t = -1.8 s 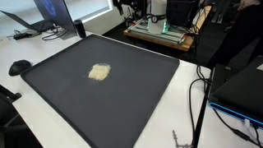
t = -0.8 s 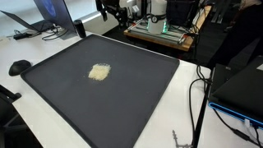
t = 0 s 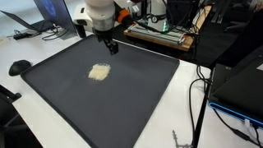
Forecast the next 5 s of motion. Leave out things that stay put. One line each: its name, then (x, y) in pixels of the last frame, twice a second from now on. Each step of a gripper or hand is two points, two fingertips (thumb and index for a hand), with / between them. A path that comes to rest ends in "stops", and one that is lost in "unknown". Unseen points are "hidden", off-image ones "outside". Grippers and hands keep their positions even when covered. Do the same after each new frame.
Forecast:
white VR controller: hidden hidden hidden hidden (261, 16) (250, 13) (238, 9) (228, 4) hidden hidden hidden
human hand: outside outside outside outside (260, 15)/(255, 22) (249, 12)/(242, 20) (238, 8)/(229, 18) (229, 3)/(222, 10) outside outside outside
gripper: (100, 41)/(111, 53) (100, 49)/(109, 63) (95, 53)/(105, 67) (86, 52)/(97, 64) (77, 51)/(88, 61) (72, 52)/(82, 58) (70, 54)/(80, 58) (74, 58)/(85, 59) (80, 54)/(89, 55) (90, 50)/(98, 51) (99, 48)/(105, 48)

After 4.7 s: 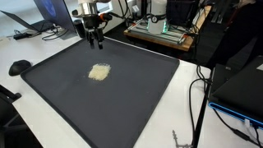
gripper: (93, 49)/(101, 50) (100, 47)/(106, 47) (104, 46)/(112, 49) (102, 45)/(112, 50) (104, 47)/(114, 52) (100, 48)/(112, 53) (101, 52)/(113, 57) (102, 55)/(116, 59) (106, 50)/(121, 54) (106, 44)/(122, 49) (102, 47)/(118, 54)

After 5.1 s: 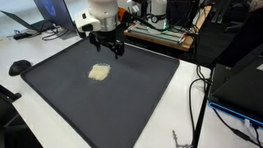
white VR controller: hidden hidden (258, 5) (256, 7) (254, 8) (254, 10) (254, 11) (254, 11) (255, 10) (256, 9) hidden
human hand: outside outside (257, 6)/(252, 12) (255, 8)/(249, 16) (253, 10)/(247, 19) (252, 12)/(247, 21) (252, 12)/(248, 22) (252, 12)/(248, 22) (253, 11)/(248, 21) (254, 10)/(250, 19) outside
gripper: (100, 51)/(116, 58) (89, 58)/(104, 64) (86, 62)/(100, 67) (90, 67)/(103, 72) (91, 70)/(104, 74) (92, 70)/(104, 74) (94, 72)/(103, 74) (99, 74)/(101, 74) (100, 73)/(101, 74) (99, 73)/(100, 73) (93, 71)/(102, 73)

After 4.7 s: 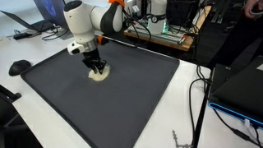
white VR controller: (257, 8) hidden hidden hidden hidden hidden (261, 20) (252, 19) (240, 19) (229, 18) (224, 16)
human hand: (255, 9)/(250, 18) outside outside outside outside outside (261, 17)/(257, 25) (251, 17)/(243, 27) (239, 17)/(231, 26) (229, 17)/(222, 24) (226, 14)/(220, 23)
gripper: (96, 72)/(101, 73) (92, 70)/(103, 72) (95, 63)/(109, 65) (95, 57)/(110, 62) (91, 61)/(106, 68) (89, 68)/(104, 76) (85, 70)/(100, 77) (81, 66)/(94, 71) (76, 62)/(85, 67) (73, 64)/(81, 67) (78, 65)/(85, 66)

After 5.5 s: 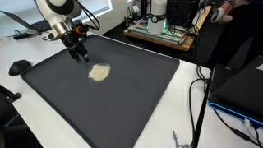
gripper: (82, 64)/(88, 62) (85, 64)/(91, 61) (86, 64)/(91, 61) (86, 65)/(91, 61) (88, 65)/(95, 60) (91, 61)/(98, 56) (93, 57)/(99, 52) (97, 57)/(104, 54) (99, 54)/(107, 53) (96, 54)/(106, 54) (97, 55)/(108, 55)

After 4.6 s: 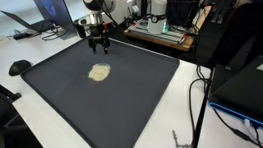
gripper: (96, 54)/(106, 54) (97, 55)/(108, 55) (96, 53)/(106, 54) (95, 51)/(106, 52) (94, 50)/(106, 52) (91, 50)/(103, 51) (94, 52)/(106, 54) (97, 55)/(109, 57) (100, 57)/(111, 61) (99, 58)/(109, 65) (101, 57)/(111, 64)

